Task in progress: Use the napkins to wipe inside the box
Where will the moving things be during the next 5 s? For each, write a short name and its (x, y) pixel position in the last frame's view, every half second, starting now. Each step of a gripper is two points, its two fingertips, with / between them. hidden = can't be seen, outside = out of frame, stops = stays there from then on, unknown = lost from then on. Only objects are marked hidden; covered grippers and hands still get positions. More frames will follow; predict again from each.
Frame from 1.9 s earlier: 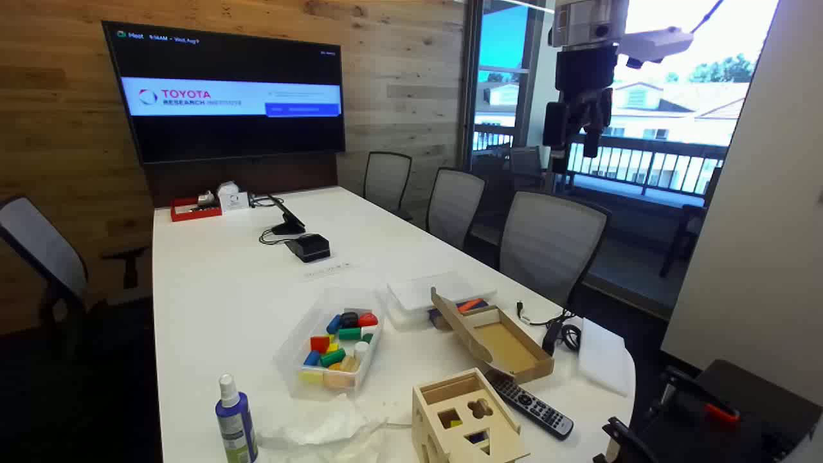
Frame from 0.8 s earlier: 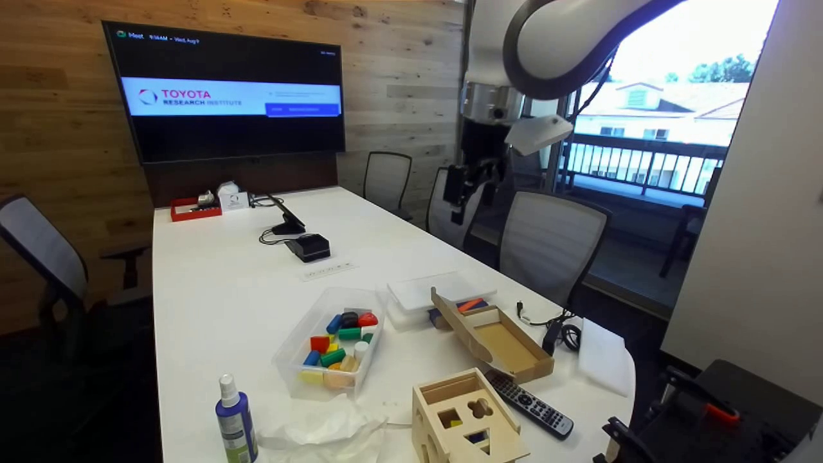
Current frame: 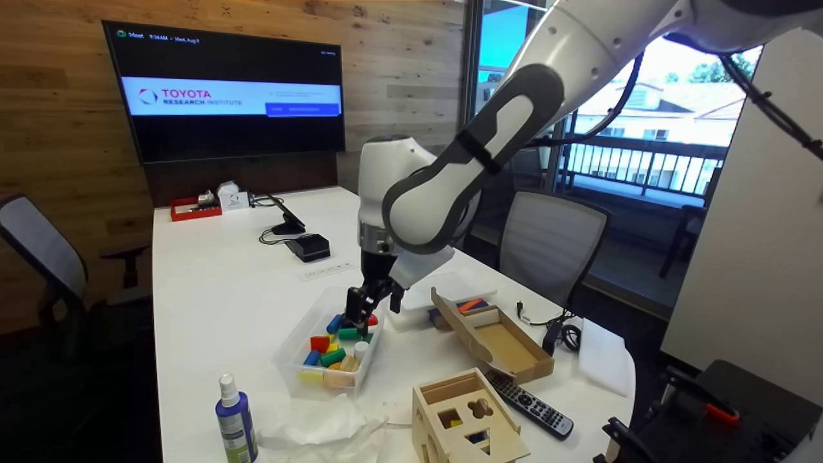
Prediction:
white paper napkins: (327, 435) (327, 435) (327, 435) (326, 436) (323, 434) (324, 410) (353, 357) (433, 293) (496, 291) (502, 324) (498, 337)
gripper: (393, 309)/(363, 331) (376, 365)/(345, 388) (367, 405)/(333, 428) (364, 427)/(338, 445) (348, 425)/(341, 429) (343, 402)/(341, 402) (367, 342)/(365, 343) (446, 277)/(444, 278) (515, 277)/(514, 278) (506, 318)/(505, 319) (496, 338)/(495, 338)

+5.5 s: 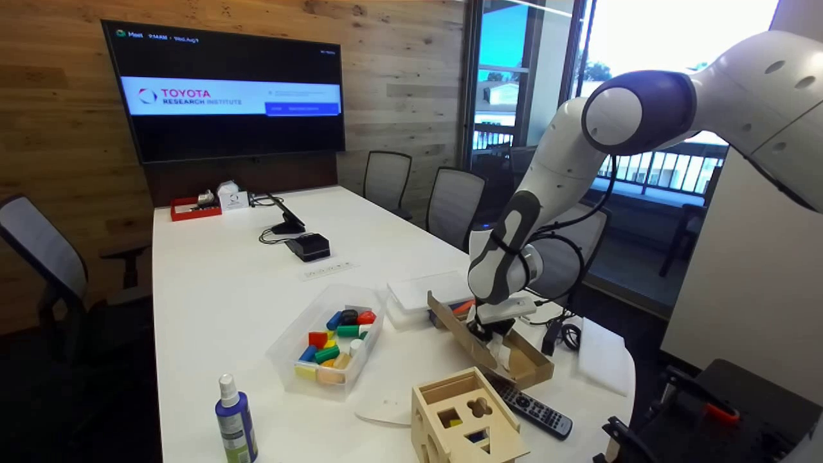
white paper napkins: (495, 350) (504, 355) (516, 361) (525, 363) (518, 358) (499, 348) (488, 344) (490, 351) (505, 363) (523, 370) (517, 364)
gripper: (493, 349)/(492, 349) (503, 358)/(502, 359) (524, 364)/(522, 364) (540, 372)/(539, 373) (530, 356)/(529, 356) (503, 350)/(502, 351) (487, 347)/(486, 348) (487, 350)/(486, 351) (499, 372)/(498, 372) (521, 381)/(520, 382) (527, 377)/(526, 378)

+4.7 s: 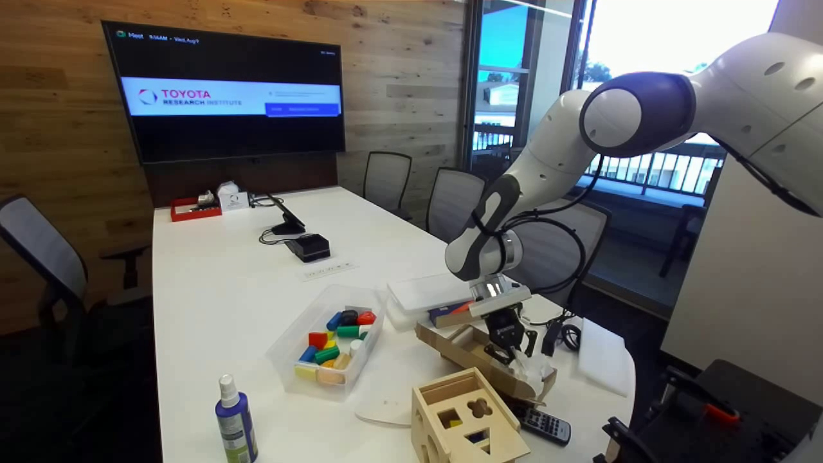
white paper napkins: (529, 372) (511, 360) (493, 348) (475, 338) (460, 333) (453, 321) (420, 286) (355, 298) (322, 343) (326, 385) (336, 404)
open cardboard box: (489, 363) (481, 359) (473, 355) (466, 350) (459, 344) stops
gripper: (526, 380)/(524, 381) (524, 376)/(522, 377) (498, 365)/(497, 366) (473, 353)/(472, 353) (464, 347)/(463, 347) (467, 326)/(466, 327) (431, 281)/(430, 282) (361, 292)/(360, 292) (327, 336)/(327, 337) (350, 373)/(350, 374) (357, 394)/(357, 394)

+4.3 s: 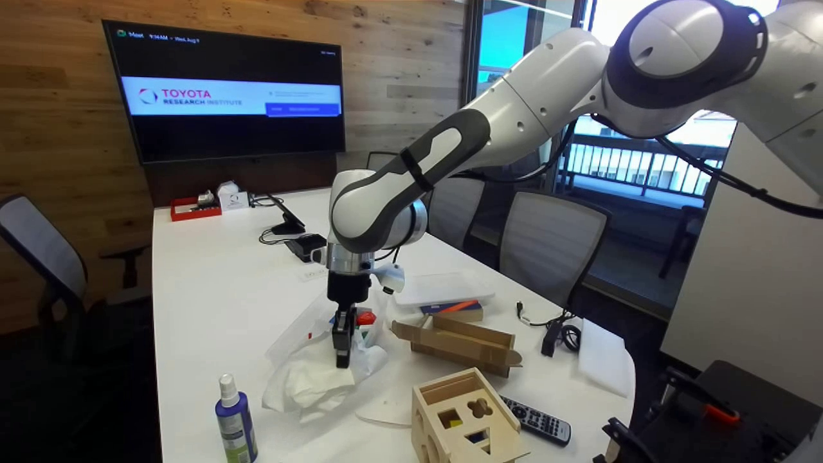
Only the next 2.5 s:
white paper napkins: (323, 378) (333, 398) (343, 418) (351, 433) stops
gripper: (342, 364)/(341, 365) (357, 387)/(357, 388) (356, 405)/(357, 406) (344, 400)/(346, 408) (341, 363)/(343, 377) (360, 287)/(352, 300)

